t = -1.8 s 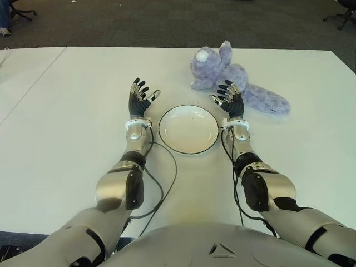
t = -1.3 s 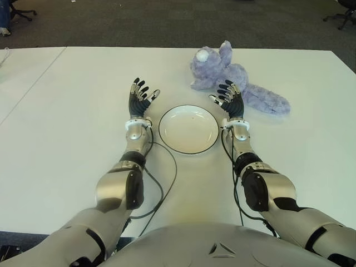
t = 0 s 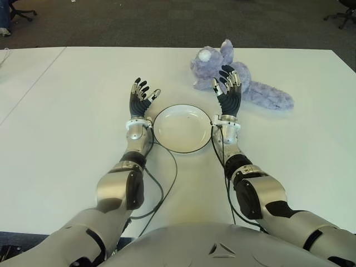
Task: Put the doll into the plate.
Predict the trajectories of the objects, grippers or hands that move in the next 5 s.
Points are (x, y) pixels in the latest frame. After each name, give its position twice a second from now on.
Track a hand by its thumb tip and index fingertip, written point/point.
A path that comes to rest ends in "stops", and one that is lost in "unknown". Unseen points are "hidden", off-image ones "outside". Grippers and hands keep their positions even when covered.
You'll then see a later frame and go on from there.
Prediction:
left robot hand: (160, 90)/(140, 78) (159, 90)/(139, 78) (159, 89)/(139, 77) (159, 89)/(139, 77) (159, 89)/(139, 77) (159, 89)/(139, 77) (160, 89)/(139, 77) (158, 88)/(139, 77) (154, 86)/(138, 78) (152, 84)/(138, 77) (151, 83)/(138, 77)
right robot hand: (214, 79)/(222, 66) (219, 72)/(228, 58) (225, 66)/(234, 50) (229, 60)/(237, 43) (236, 59)/(245, 38) (241, 67)/(251, 43) (253, 67)/(266, 45) (262, 81)/(273, 59) (270, 90)/(278, 69) (271, 89)/(278, 68) (273, 83)/(279, 62)

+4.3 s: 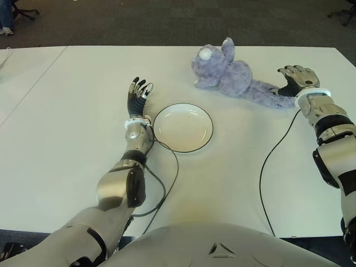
left robot hand: (152, 84)/(138, 77) (151, 83)/(138, 77) (151, 83)/(139, 77) (151, 82)/(140, 77) (153, 83)/(142, 77) (154, 83)/(143, 76) (156, 83)/(144, 76) (157, 83)/(146, 76) stops
right robot hand: (271, 91)/(278, 70) (272, 85)/(278, 64) (272, 81)/(277, 59) (269, 77)/(275, 55) (270, 74)/(276, 52) (263, 78)/(274, 55) (253, 82)/(268, 61) (245, 87)/(259, 67) (239, 85)/(253, 65) (234, 82)/(246, 62) (230, 80)/(239, 60)

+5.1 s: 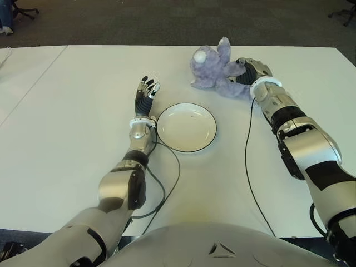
purple plush bunny: (233, 77) (227, 81) (225, 82) (223, 82) (223, 83) (221, 83) (224, 82) (227, 78) (228, 78) (232, 78) (237, 77)
right robot hand: (228, 79)/(236, 61) (226, 79)/(234, 67) (224, 79)/(232, 68) (223, 81)/(231, 69) (220, 85)/(230, 70) (214, 98)/(229, 77) (219, 100)/(233, 82) (223, 100)/(237, 85) (228, 100)/(239, 85) (235, 98)/(244, 84) (241, 95)/(251, 83)

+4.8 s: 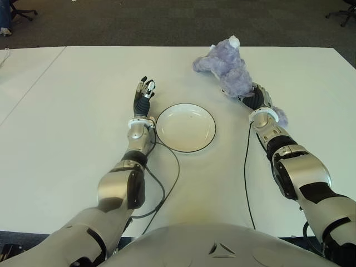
purple plush bunny: (235, 77) (241, 76) (246, 74) (252, 52) (252, 39) (252, 38) (248, 38) (230, 44) (212, 52) (200, 65) (196, 70)
right robot hand: (239, 96)/(248, 84) (245, 94)/(256, 82) (251, 92)/(264, 80) (261, 72)/(275, 57) (264, 62)/(279, 45) (265, 60)/(280, 42) (262, 60)/(278, 41) (248, 69)/(262, 45) (237, 77)/(248, 48) (230, 86)/(237, 55) (225, 94)/(232, 63)

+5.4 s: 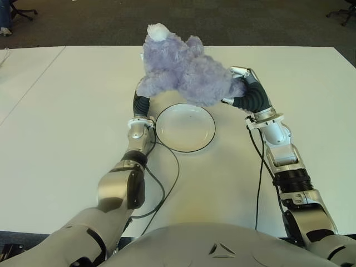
purple plush bunny: (193, 74) (192, 81) (195, 90) (196, 98) (196, 104) (195, 107) (196, 106) (197, 106) (200, 105) (201, 107) (196, 111)
white plate with dark rim: (186, 127) (186, 127) (186, 127) (186, 127) (186, 127) (186, 127) (186, 127) (188, 127) (192, 126) (195, 125) (195, 125)
left robot hand: (152, 82)/(146, 77) (152, 82)/(146, 77) (152, 83)/(145, 77) (148, 82)/(141, 76) (139, 80)/(132, 76) (128, 79)/(123, 76) (115, 80)/(114, 77) (112, 80)/(112, 77) (113, 80)/(112, 78) (117, 81)/(115, 79) (119, 81)/(118, 78)
right robot hand: (222, 100)/(228, 70) (219, 110)/(223, 81) (215, 120)/(219, 95) (214, 127)/(218, 105) (215, 129)/(219, 107) (216, 130)/(220, 109) (217, 130)/(221, 109) (219, 129)/(222, 108) (221, 127)/(225, 107) (224, 129)/(226, 107) (222, 133)/(221, 110)

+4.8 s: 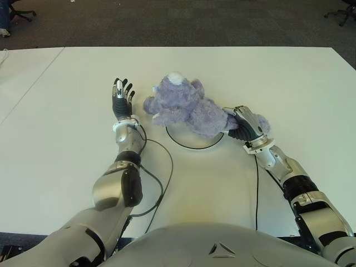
purple plush bunny: (197, 110) (195, 114) (194, 115) (193, 114) (189, 117) (188, 117) (188, 117) (188, 118) (189, 119) (191, 121) (192, 121)
white plate with dark rim: (195, 125) (195, 125) (195, 125) (194, 125) (190, 126) (183, 129) (183, 129) (183, 129) (182, 129) stops
left robot hand: (119, 81)/(117, 78) (120, 81)/(118, 78) (120, 81)/(118, 78) (121, 81)/(119, 78) (122, 81)/(120, 78) (123, 81)/(121, 78) (124, 81)/(123, 78) stops
right robot hand: (222, 132)/(223, 109) (221, 135)/(219, 112) (220, 136)/(218, 113) (217, 137)/(216, 113) (212, 140)/(214, 110) (213, 142)/(212, 112) (212, 141)/(211, 111) (220, 133)/(211, 111) (233, 122)/(212, 107) (247, 114)/(214, 101) (260, 107)/(217, 94)

